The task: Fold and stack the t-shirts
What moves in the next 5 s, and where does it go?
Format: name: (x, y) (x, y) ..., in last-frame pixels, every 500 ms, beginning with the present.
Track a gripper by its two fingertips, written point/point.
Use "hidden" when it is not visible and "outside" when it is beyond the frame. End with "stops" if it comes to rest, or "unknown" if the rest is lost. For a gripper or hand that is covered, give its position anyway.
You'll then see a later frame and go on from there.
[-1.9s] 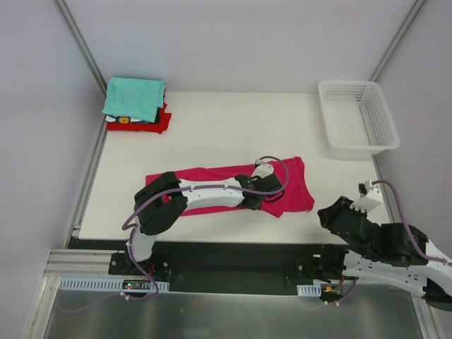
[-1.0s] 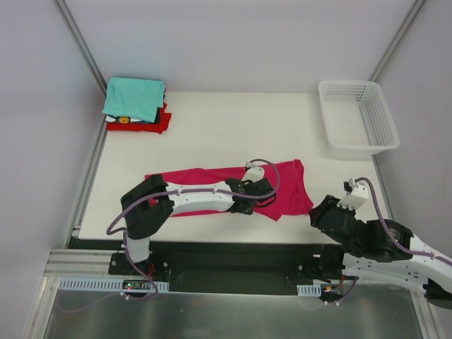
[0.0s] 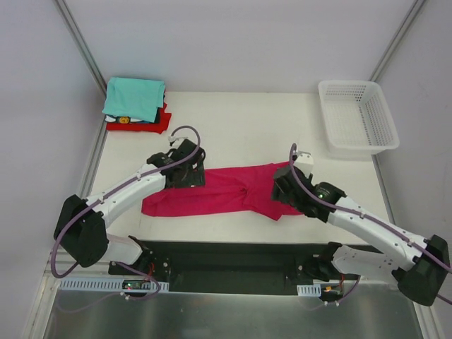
robot's left gripper: (173, 185)/(198, 183) (158, 201)/(181, 193) (152, 201)/(175, 190) (152, 205)/(174, 194) (144, 205)/(165, 192) (144, 204)/(164, 190) (141, 200)/(161, 185) (152, 186)/(176, 177) (160, 197)/(184, 193) (166, 208)/(190, 204) (174, 223)/(199, 221)
robot's right gripper: (275, 191)/(291, 193) (258, 188)/(272, 189) (250, 188)/(264, 189) (260, 189)/(274, 191) (275, 192)/(289, 194) (283, 191)/(296, 194) (295, 188)/(308, 191) (283, 177)/(296, 180) (277, 194)/(290, 197) (275, 181)/(288, 183) (273, 172)/(285, 174)

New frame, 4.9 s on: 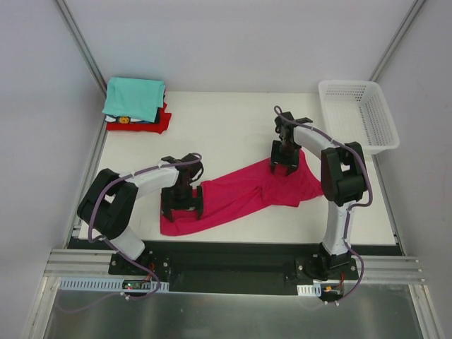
magenta t-shirt: (244, 194) (239, 195) (235, 197) stops
robot's left gripper: (172, 221)/(197, 219) (188, 237)/(213, 237) (197, 231)/(223, 231) (192, 194)/(219, 195) (202, 156)/(227, 160) (236, 162)/(255, 162) (259, 157)/(272, 153) (264, 147)/(271, 136) (248, 143)/(257, 132) (234, 137)/(247, 128) (171, 148)/(196, 144)
robot's right gripper: (274, 172)/(286, 174) (259, 159)/(275, 162) (241, 164)/(259, 165) (260, 161)/(279, 162) (269, 191)/(289, 190) (257, 208)/(276, 203) (257, 222)/(274, 213) (267, 230)/(282, 220) (269, 232)/(283, 221) (269, 214)/(290, 210) (264, 187)/(288, 187)

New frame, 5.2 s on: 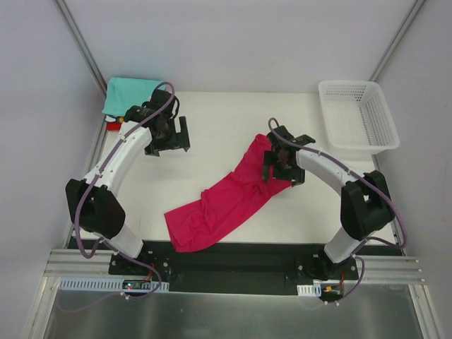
magenta t-shirt: (234, 196) (234, 196) (234, 194) (232, 190) (231, 185) (229, 178) stops
robot's left gripper: (160, 154)/(186, 150) (154, 166)/(180, 162) (151, 168)/(178, 163) (149, 171)/(176, 166) (147, 176)/(174, 171) (144, 180)/(172, 175) (144, 181)/(171, 176) (171, 170)/(195, 170) (199, 139)/(219, 135) (222, 143)/(235, 136) (229, 143)/(239, 133)
robot's right gripper: (268, 182)/(292, 184) (271, 165)/(293, 168) (266, 160)/(287, 163) (255, 149)/(275, 153) (258, 132)/(274, 141) (252, 113)/(259, 126) (255, 112)/(262, 123) (250, 123)/(265, 129) (265, 183)/(287, 182) (260, 205)/(280, 200) (259, 214)/(277, 209)

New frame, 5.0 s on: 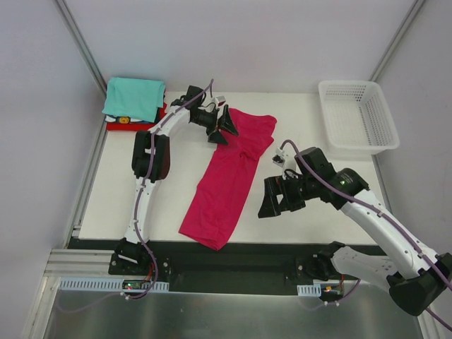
robot's left gripper: (229, 142)/(239, 132) (231, 131)/(239, 120) (229, 131)/(236, 118) (219, 128)/(226, 115) (197, 106)/(212, 96) (146, 153)/(168, 142) (137, 153)/(161, 143) (126, 157)/(150, 146) (125, 156)/(150, 145) (126, 154)/(150, 143) (142, 151)/(167, 143)
robot's right gripper: (259, 215)/(277, 210) (263, 219)/(280, 213) (266, 223)/(282, 216) (267, 224)/(284, 218) (262, 217)/(281, 213) (222, 223)/(243, 215) (199, 226)/(220, 215) (189, 234)/(209, 223) (190, 244)/(210, 235) (215, 257)/(235, 247) (219, 244)/(240, 233)

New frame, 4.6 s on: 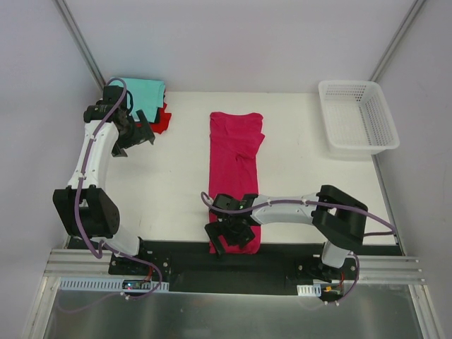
magenta t-shirt: (235, 181) (235, 181) (235, 181) (235, 181) (235, 181) (236, 179) (234, 176) (232, 172) stops
robot's left gripper: (127, 154)/(151, 143) (157, 147)/(181, 140) (204, 158)/(223, 153) (240, 150)/(251, 141) (238, 157)/(249, 146) (239, 147)/(249, 135) (234, 132)/(240, 118) (225, 123)/(229, 109) (205, 146)/(215, 133) (196, 191)/(206, 177) (199, 210)/(209, 196)
robot's right gripper: (219, 257)/(239, 247) (213, 232)/(235, 220) (249, 210)/(274, 204) (261, 209)/(286, 204) (270, 208)/(296, 205) (279, 210)/(305, 207) (285, 213)/(311, 210) (275, 216)/(301, 212) (259, 202)/(283, 200) (256, 203)/(277, 205) (256, 205)/(275, 209)

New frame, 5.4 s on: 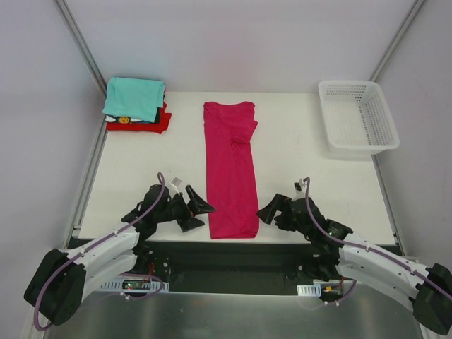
magenta t-shirt: (231, 169) (231, 169) (231, 169) (231, 169) (231, 169) (231, 169) (231, 169) (230, 169) (230, 170) (232, 175) (232, 184)
robot's left gripper: (204, 221)/(215, 208) (206, 227)/(217, 214) (205, 232)/(217, 218) (210, 233)/(220, 221) (212, 231)/(218, 223) (212, 232)/(218, 225) (213, 231)/(217, 226) (213, 231)/(217, 226) (215, 229)/(216, 229) (216, 239)/(216, 239) (220, 253)/(221, 253)
robot's right gripper: (257, 213)/(274, 218) (249, 221)/(265, 225) (251, 223)/(266, 228) (247, 223)/(262, 228) (248, 225)/(261, 229) (243, 224)/(255, 228) (243, 226)/(253, 229) (250, 230)/(251, 230) (251, 233)/(251, 233) (256, 235)/(256, 235) (257, 245)/(257, 245)

